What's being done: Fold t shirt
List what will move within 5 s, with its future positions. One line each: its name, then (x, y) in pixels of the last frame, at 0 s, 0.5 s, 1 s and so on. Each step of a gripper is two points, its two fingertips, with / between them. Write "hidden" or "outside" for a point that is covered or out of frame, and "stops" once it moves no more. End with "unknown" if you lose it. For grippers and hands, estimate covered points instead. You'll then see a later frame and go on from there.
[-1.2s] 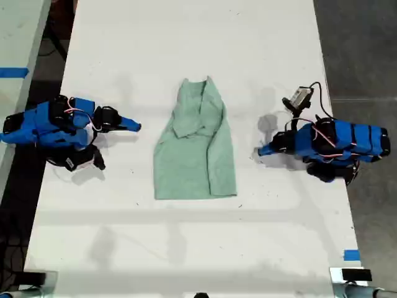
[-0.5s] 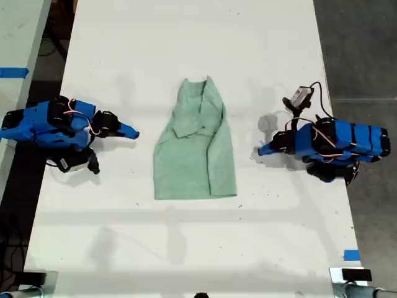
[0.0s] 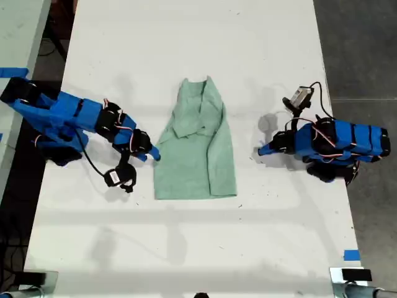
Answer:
green t-shirt: (195, 147) (195, 147) (194, 148) (199, 148) (203, 147) stops
robot's left gripper: (150, 160)/(157, 159) (153, 166)/(161, 167) (160, 164)/(161, 164) (187, 151)/(187, 151) (204, 159)/(211, 159) (213, 168)/(219, 167) (207, 163)/(214, 162) (170, 132)/(170, 132) (141, 129)/(141, 129) stops

